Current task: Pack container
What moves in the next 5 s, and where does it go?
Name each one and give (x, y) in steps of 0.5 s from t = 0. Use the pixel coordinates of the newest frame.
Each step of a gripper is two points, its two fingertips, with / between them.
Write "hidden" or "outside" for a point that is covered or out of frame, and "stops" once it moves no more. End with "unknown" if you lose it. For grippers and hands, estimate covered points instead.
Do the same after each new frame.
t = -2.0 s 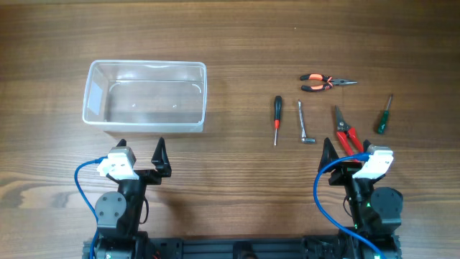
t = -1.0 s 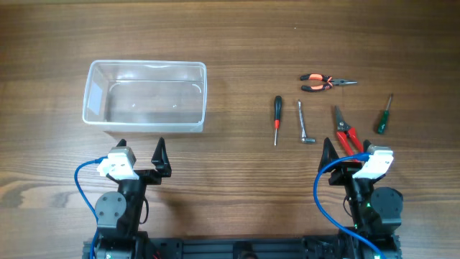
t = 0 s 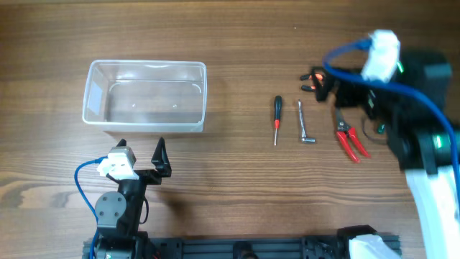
clear plastic container: (145, 96) (145, 96) (145, 96) (155, 96) (182, 101) (211, 92) stops
robot's right gripper: (310, 68)/(348, 67) (218, 57)/(252, 56) (188, 94)/(215, 97) (213, 102)/(220, 104) (244, 110)/(245, 110) (266, 100)/(274, 99) (290, 27)/(333, 31) (391, 72)/(423, 97) (369, 118)/(394, 133) (377, 122)/(383, 125) (376, 121)/(378, 122)

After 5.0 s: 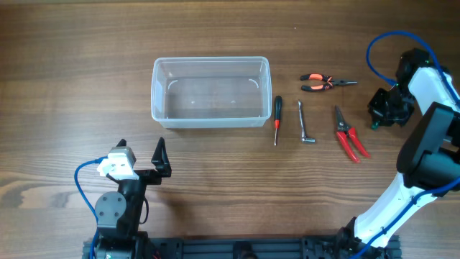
green screwdriver: (379, 111) (354, 22) hidden hidden (228, 84) (228, 84) (228, 84) (228, 84) (228, 84) hidden hidden
red-handled snips: (349, 136) (349, 136) (349, 136) (349, 136) (349, 136) (349, 136) (349, 136) (346, 138) (321, 126) (257, 109) (207, 97)
robot's right gripper: (376, 121)/(378, 122) (333, 41)/(336, 42) (229, 90)/(230, 86) (234, 103)/(248, 73) (325, 45)/(370, 41) (332, 126)/(362, 132) (327, 145)/(353, 150) (338, 148)/(339, 148) (334, 106)/(336, 107) (214, 94)/(215, 91) (216, 109)/(219, 99)

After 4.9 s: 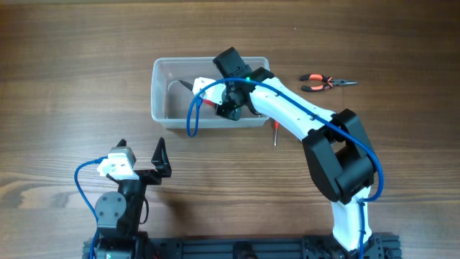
red-handled snips: (206, 96) (215, 99) (220, 100) stops
orange and black needle-nose pliers: (326, 82) (326, 82) (326, 82) (326, 82) (326, 82) (326, 83) (328, 83) (332, 87) (290, 41) (231, 67) (201, 99)
robot's right gripper: (217, 107)/(217, 104) (235, 58)/(266, 27) (318, 63)/(342, 79) (300, 81)/(308, 99) (310, 86)/(315, 99) (313, 89)/(318, 100) (319, 88)/(324, 101) (327, 99)/(328, 101) (297, 27)/(300, 26) (228, 82)/(229, 79) (209, 98)/(209, 87)

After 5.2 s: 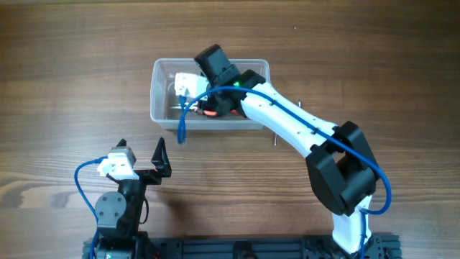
clear plastic container: (211, 94) (211, 94) (211, 94) (211, 94) (211, 94) (211, 95) (211, 100) (211, 105) (211, 106) (208, 106) (205, 105)
green screwdriver: hidden (228, 89) (228, 89) (228, 89) (228, 89) (228, 89) hidden (232, 103) (231, 103) (229, 103) (226, 102)
silver L-shaped socket wrench: (304, 124) (304, 124) (304, 124) (305, 124) (301, 110) (277, 52) hidden (213, 131) (213, 131) (211, 131) (208, 130)
robot's right gripper: (203, 99)/(206, 80) (312, 59)/(341, 56) (301, 115)/(315, 116) (300, 132)/(309, 132) (308, 132)/(308, 132) (242, 71)/(242, 71) (220, 124)/(220, 123) (225, 83)/(252, 55) (287, 79)/(318, 87) (272, 108)/(294, 117) (279, 115)/(286, 117)

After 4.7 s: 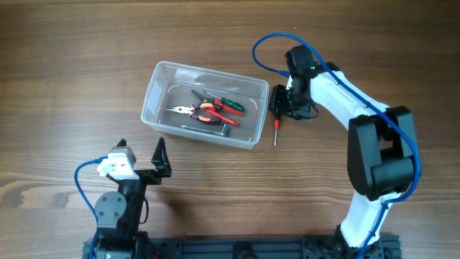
black and red screwdriver: (277, 119) (284, 121) (253, 49) (215, 104) (205, 117) stops
robot's right gripper: (272, 109)/(287, 114) (285, 117)/(286, 117) (243, 41)/(246, 39) (206, 104)/(207, 101) (211, 70)/(239, 39) (309, 42)/(354, 31) (368, 39)/(413, 49) (348, 48)/(388, 56) (346, 50)/(386, 58) (358, 51)/(402, 55) (434, 71)/outside

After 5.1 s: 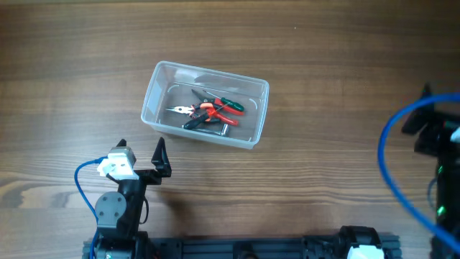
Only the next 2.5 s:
robot's right gripper: (423, 86)/outside (351, 123)/(388, 131) (340, 136)/(374, 142) (336, 138)/(369, 143) stops

